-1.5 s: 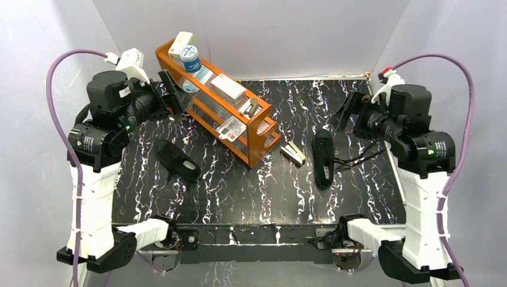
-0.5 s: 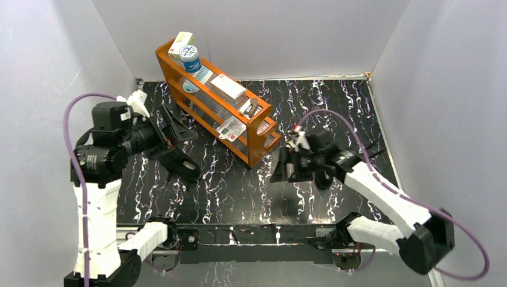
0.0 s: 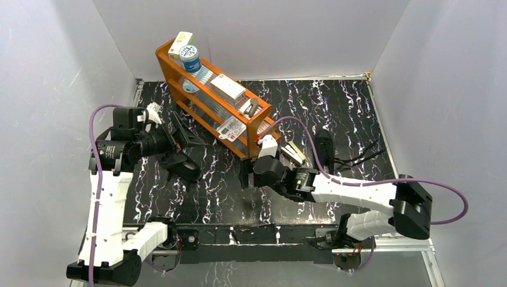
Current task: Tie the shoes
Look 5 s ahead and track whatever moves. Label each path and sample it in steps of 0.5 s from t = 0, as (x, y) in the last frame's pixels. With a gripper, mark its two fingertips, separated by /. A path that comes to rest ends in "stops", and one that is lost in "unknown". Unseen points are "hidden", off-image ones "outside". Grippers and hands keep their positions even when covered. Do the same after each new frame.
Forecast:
orange wooden rack: (219, 101) (220, 97) (221, 92) (222, 88) stops
black lace-up shoe: (177, 160) (177, 160) (177, 160) (177, 160) (177, 160) (177, 160) (177, 160) (201, 168) (227, 177) (246, 185) (247, 187)
robot's left gripper: (186, 157)/(202, 142) (184, 156)/(201, 142) (187, 153)/(204, 141) (186, 160)/(203, 145) (191, 175)/(203, 156) (184, 173)/(191, 162) (189, 178)/(192, 173) (169, 143)/(169, 143) (192, 147)/(192, 147) (247, 200)/(247, 200) (229, 195)/(250, 190)
robot's right gripper: (239, 175)/(261, 170) (249, 156)/(271, 156) (256, 148)/(276, 150) (271, 135)/(291, 136) (272, 131)/(293, 129) (278, 158)/(297, 153) (285, 161)/(305, 155) (287, 162)/(307, 155) (286, 161)/(307, 154) (283, 164)/(303, 157) (273, 178)/(289, 171)

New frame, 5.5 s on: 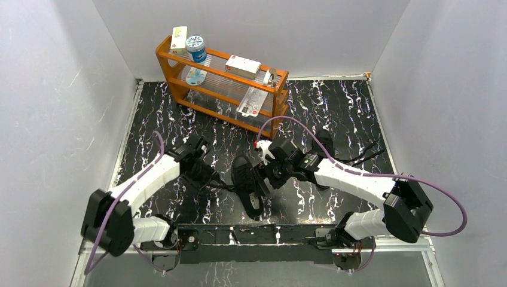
robot's left gripper: (214, 191)/(219, 185) (216, 190)/(221, 184) (217, 190)/(217, 190) (215, 199)/(215, 199) (209, 202)/(210, 200) (199, 195)/(205, 187) (206, 184)/(220, 171) (230, 171)/(239, 167) (239, 177)/(246, 174) (239, 179)/(246, 177) (224, 183)/(233, 181)
robot's right gripper: (256, 194)/(270, 182) (262, 188)/(277, 175) (263, 187)/(279, 174) (238, 173)/(251, 162) (214, 178)/(222, 168) (218, 174)/(218, 173) (238, 137)/(238, 137) (249, 148)/(249, 148) (255, 145)/(255, 145) (245, 148)/(245, 148) (243, 147)/(243, 147)

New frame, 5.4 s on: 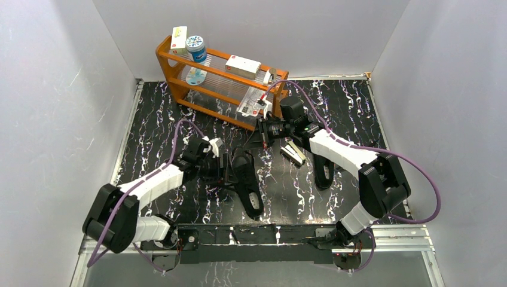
robot's left gripper: (226, 183)/(237, 182) (232, 199)/(239, 196) (234, 200)/(238, 198) (230, 191)/(240, 189) (237, 201)/(242, 198) (242, 191)/(242, 191) (243, 179)/(243, 179) (241, 181)/(241, 181) (242, 184)/(242, 184) (240, 181)/(240, 181) (239, 179)/(241, 179)
robot's right gripper: (243, 147)/(243, 147) (243, 147)/(243, 147) (242, 146)/(242, 146) (243, 145)/(243, 145) (244, 145)/(244, 145) (233, 147)/(233, 147) (219, 145)/(219, 145) (230, 143)/(230, 143) (236, 146)/(236, 146) (245, 144)/(245, 144) (247, 142)/(247, 142)

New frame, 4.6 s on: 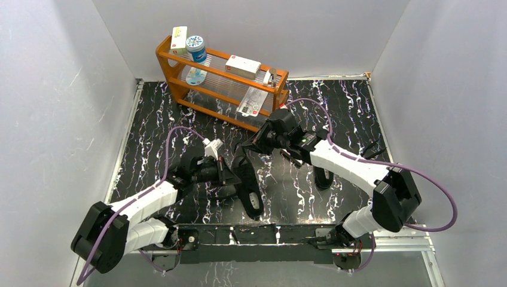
robot's right gripper: (244, 144)/(244, 144) (247, 142)/(247, 142) (247, 141)/(247, 141) (247, 140)/(247, 140) (249, 145)/(249, 145) (252, 170)/(252, 170) (258, 173)/(258, 173) (260, 166)/(260, 166) (255, 173)/(255, 173) stops

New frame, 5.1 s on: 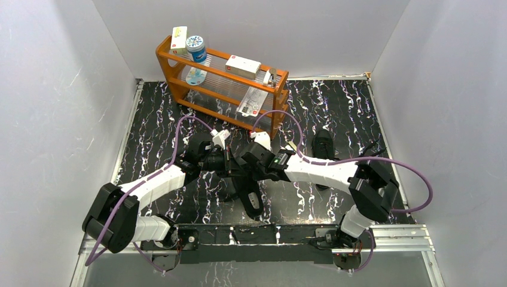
robot's left gripper: (246, 174)/(246, 174) (245, 174)/(245, 174) (244, 175)/(244, 175) (244, 175)/(244, 175) (244, 175)/(244, 175) (243, 177)/(243, 177) (243, 177)/(243, 177) (245, 180)/(245, 180) (238, 167)/(241, 165) (246, 172)/(247, 171) (249, 175)/(251, 174)
robot's right gripper: (257, 173)/(259, 173) (252, 177)/(262, 173) (253, 181)/(263, 178) (253, 185)/(262, 184) (257, 180)/(257, 180) (253, 170)/(253, 170) (256, 170)/(256, 170) (255, 172)/(255, 172) (257, 174)/(257, 174) (256, 173)/(256, 173) (254, 169)/(254, 169)

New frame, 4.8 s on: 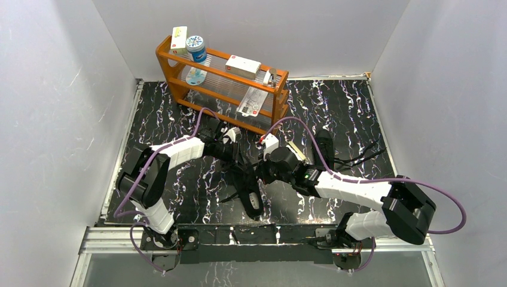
robot's left gripper: (247, 173)/(248, 173) (250, 175)/(252, 174) (249, 178)/(252, 176) (248, 176)/(250, 172) (250, 178)/(252, 173) (253, 176)/(254, 174) (254, 170)/(254, 170) stops
robot's right gripper: (255, 171)/(255, 171) (253, 169)/(253, 169) (253, 169)/(253, 169) (252, 171)/(252, 171) (251, 171)/(251, 171) (250, 171)/(250, 171) (249, 180)/(258, 174) (270, 174)/(284, 170) (269, 156)/(278, 162) (257, 163)/(264, 169) (253, 163)/(261, 171)

